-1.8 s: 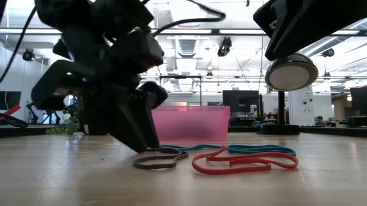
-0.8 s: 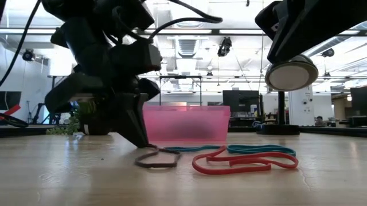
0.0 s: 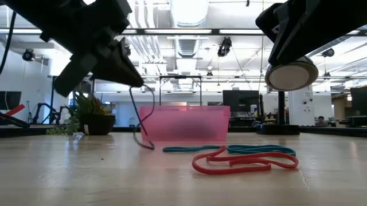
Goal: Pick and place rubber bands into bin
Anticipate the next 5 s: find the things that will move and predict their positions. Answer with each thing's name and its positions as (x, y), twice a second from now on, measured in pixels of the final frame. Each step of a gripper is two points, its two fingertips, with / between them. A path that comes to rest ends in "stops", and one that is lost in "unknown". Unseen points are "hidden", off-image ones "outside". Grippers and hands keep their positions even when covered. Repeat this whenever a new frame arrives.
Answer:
brown rubber band: (142, 117) (153, 102) (163, 87) (169, 89) (173, 103) hidden hidden hidden hidden hidden hidden
robot's left gripper: (141, 84)/(141, 84) (152, 59)/(152, 59) (164, 49)/(164, 49) (173, 67)/(173, 67) (174, 88)/(174, 88) (174, 88)/(174, 91) (167, 94)/(167, 98) (149, 74)/(146, 76) (119, 33)/(110, 33) outside outside
robot's right gripper: (280, 63)/(273, 65) (279, 62)/(273, 64) (279, 63)/(273, 64) (279, 63)/(273, 65) (280, 65)/(274, 67) (280, 65)/(274, 67) (276, 82)/(270, 82) (272, 125)/(268, 124) (271, 137)/(268, 136) (273, 142)/(270, 141) (273, 147)/(271, 146)

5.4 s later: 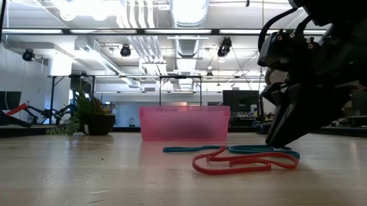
teal rubber band: (264, 151) (264, 151) (261, 147) (254, 125) (203, 84) (180, 71) (181, 85) hidden hidden hidden hidden
robot's left gripper: outside outside outside outside outside outside outside outside outside (117, 18)/(104, 19) (154, 60)/(146, 65)
robot's right gripper: (272, 146)/(268, 145) (274, 150)/(271, 149) (263, 142)/(263, 142) (238, 95)/(238, 95) (208, 35)/(208, 35) (188, 34)/(188, 34) (182, 56)/(182, 56) (185, 83)/(185, 83) (184, 86)/(187, 86) (194, 65)/(193, 66) (249, 42)/(244, 43)

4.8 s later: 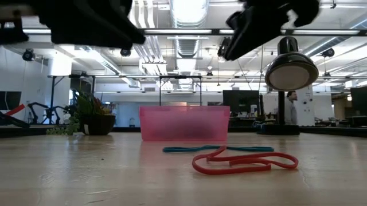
teal rubber band: (217, 149) (217, 149) (217, 149) (217, 148) (218, 148) (203, 138) (185, 104) (179, 90) (180, 103) hidden hidden
robot's left gripper: (142, 40)/(133, 44) (173, 71)/(167, 75) (200, 108)/(197, 111) (200, 140)/(198, 143) (193, 157)/(192, 159) (181, 142)/(181, 142) (180, 86)/(180, 86) (180, 61)/(180, 61) (181, 91)/(181, 91) (182, 87)/(184, 90) (185, 89)/(186, 91)
robot's right gripper: (229, 59)/(225, 60) (281, 27)/(278, 29) (316, 36)/(310, 39) (324, 27)/(318, 30) (325, 27)/(318, 31) (325, 28)/(318, 31) (325, 28)/(318, 32) (325, 29)/(318, 32) (325, 29)/(318, 32) (325, 29)/(318, 33) (325, 33)/(319, 37)

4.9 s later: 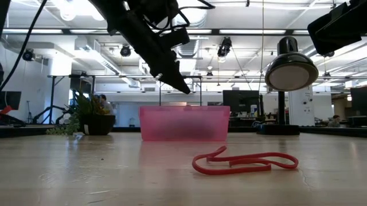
robot's left gripper: (186, 89)/(188, 91) (180, 85)/(180, 87) (166, 82)/(161, 84) (164, 81)/(159, 84) (162, 86)/(157, 89) (163, 85)/(158, 88) (159, 78)/(153, 81) (153, 75)/(145, 77) stops
robot's right gripper: (325, 33)/(319, 36) (333, 58)/(327, 61) outside outside outside outside (361, 108)/(361, 108) outside outside outside outside

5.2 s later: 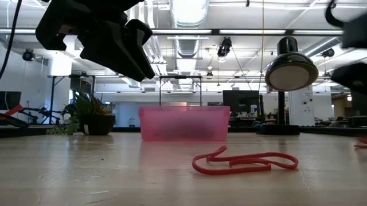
red rubber band: (362, 143) (305, 121) (247, 98) (201, 80) hidden hidden hidden hidden hidden hidden hidden
robot's left gripper: (152, 76)/(144, 78) (152, 77)/(144, 79) (152, 77)/(144, 79) (152, 77)/(144, 79) (151, 78)/(143, 80) (160, 63)/(151, 63) (182, 81)/(165, 84) (212, 108)/(195, 119) (213, 114)/(196, 125) (199, 143)/(175, 155) (219, 159)/(194, 176)
robot's right gripper: outside (308, 65)/(308, 65) (230, 51)/(230, 51) (195, 69)/(195, 69) (189, 97)/(190, 96) (213, 65)/(211, 67) (316, 2)/(297, 16) outside/(365, 26) outside outside outside

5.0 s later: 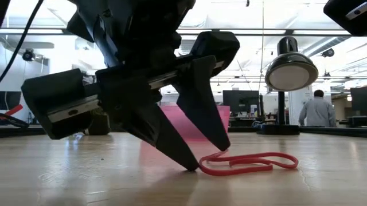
red rubber band: (247, 163) (247, 163) (247, 163) (246, 162) (245, 161) (234, 146) (205, 91) (191, 68) (188, 81) (183, 93) hidden
robot's left gripper: (219, 159)/(194, 176) (207, 155)/(182, 169) (208, 159)/(179, 172) (213, 185)/(183, 196) (188, 191)/(187, 191) (193, 134)/(193, 134) (203, 43)/(203, 43) (199, 22)/(199, 22) (193, 52)/(193, 52) (182, 70)/(181, 71) (166, 81)/(163, 82)

